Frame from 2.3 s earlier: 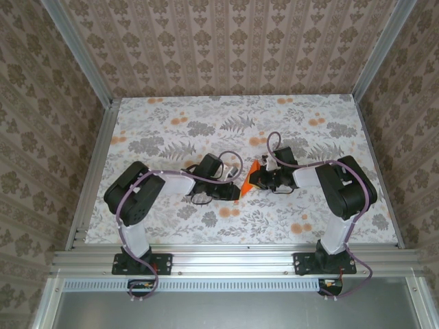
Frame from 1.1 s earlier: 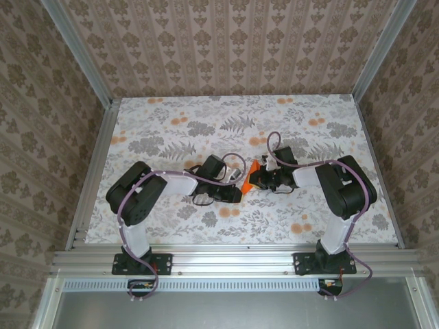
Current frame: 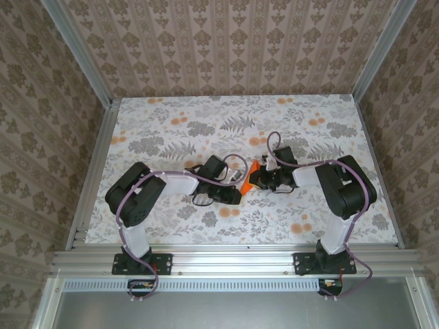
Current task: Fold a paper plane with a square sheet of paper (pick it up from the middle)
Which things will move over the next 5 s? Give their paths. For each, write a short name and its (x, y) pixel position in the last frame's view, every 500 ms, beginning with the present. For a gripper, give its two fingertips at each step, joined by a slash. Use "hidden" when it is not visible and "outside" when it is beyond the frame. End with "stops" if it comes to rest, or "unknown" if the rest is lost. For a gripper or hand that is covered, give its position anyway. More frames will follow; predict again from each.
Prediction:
robot's left gripper: (238, 202)/(240, 202) (241, 193)/(244, 193) (241, 196)/(243, 196) (242, 195)/(244, 195) (242, 192)/(244, 191) (242, 192)/(243, 192) (242, 192)/(242, 192) (243, 192)/(243, 192) (243, 192)/(244, 192) (243, 193)/(244, 193) (239, 197)/(241, 197)
robot's right gripper: (248, 183)/(249, 183) (248, 183)/(249, 183) (248, 182)/(249, 183) (248, 182)/(249, 183) (248, 182)/(249, 183) (248, 182)/(249, 183) (256, 179)/(259, 181) (253, 180)/(253, 180) (252, 184)/(253, 184) stops

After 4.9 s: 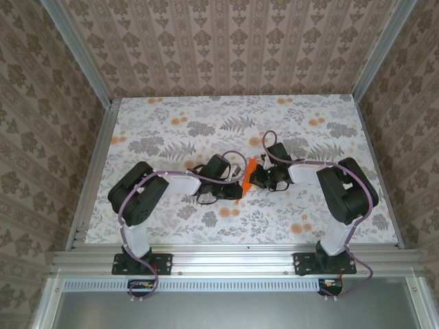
robot's right gripper: (251, 183)/(251, 183) (250, 183)/(250, 183) (250, 183)/(250, 183) (250, 183)/(250, 183) (252, 171)/(253, 172) (243, 179)/(243, 179) (241, 179)/(242, 180) (242, 176)/(242, 177) (247, 166)/(248, 167) (251, 156)/(252, 157) (248, 165)/(249, 165)

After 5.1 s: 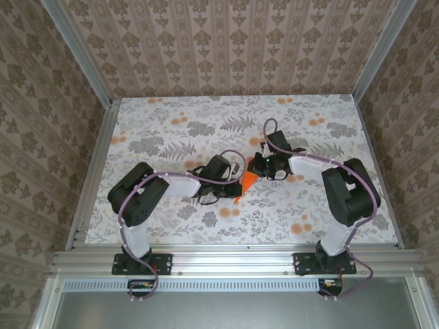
robot's left gripper: (240, 194)/(240, 194) (240, 194)/(240, 194) (240, 195)/(240, 195) (240, 195)/(240, 195) (238, 197)/(241, 197) (236, 182)/(248, 186) (237, 185)/(249, 190) (236, 182)/(238, 182) (233, 181)/(234, 181) (232, 180)/(236, 178) (229, 176)/(231, 175)
robot's right gripper: (248, 171)/(248, 171) (240, 177)/(241, 178) (243, 166)/(244, 167) (245, 163)/(245, 163) (255, 144)/(260, 147) (275, 155)/(292, 165) (285, 163)/(302, 176) (281, 164)/(296, 177) (262, 173)/(275, 180) (240, 177)/(254, 181) (238, 179)/(252, 182)

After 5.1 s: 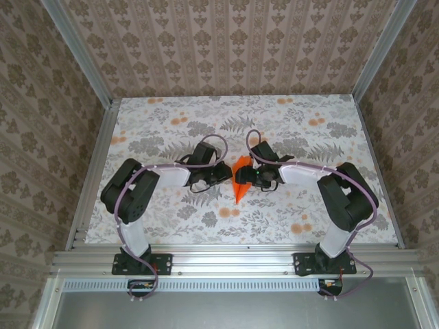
orange paper plane: (241, 176) (241, 177) (241, 177) (240, 177) (239, 178) (238, 178) (237, 178) (236, 178) (236, 178) (230, 171) (225, 164)
robot's left gripper: (229, 177)/(231, 176) (229, 181)/(229, 180) (229, 181)/(229, 180) (229, 180)/(229, 180) (229, 181)/(229, 181) (229, 181)/(229, 181) (229, 181)/(230, 181) (229, 181)/(229, 181) (227, 182)/(228, 181) (206, 169)/(210, 165) (177, 176)/(183, 168)
robot's right gripper: (238, 180)/(253, 183) (236, 182)/(250, 185) (235, 184)/(249, 187) (231, 184)/(242, 189) (231, 188)/(240, 191) (232, 188)/(240, 189) (235, 188)/(241, 189) (237, 188)/(242, 188) (240, 188)/(243, 189) (236, 181)/(237, 181) (226, 165)/(228, 164)

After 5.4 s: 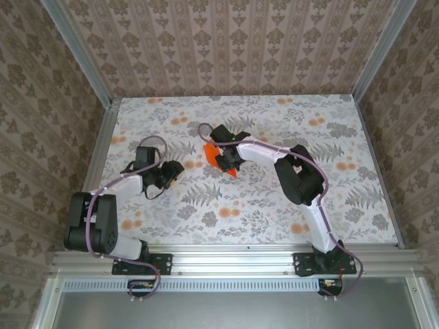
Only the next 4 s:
robot's left gripper: (176, 178)/(182, 171) (175, 179)/(182, 171) (172, 181)/(180, 173) (154, 165)/(167, 156) (121, 159)/(144, 149) (118, 165)/(143, 160) (129, 155)/(153, 154) (135, 157)/(159, 158) (134, 155)/(157, 155)
robot's right gripper: (225, 167)/(230, 165) (228, 163)/(228, 163) (224, 163)/(233, 159) (248, 129)/(274, 127) (305, 139)/(332, 145) (305, 154)/(331, 157) (299, 150)/(324, 152) (296, 150)/(319, 151) (296, 150)/(319, 151)

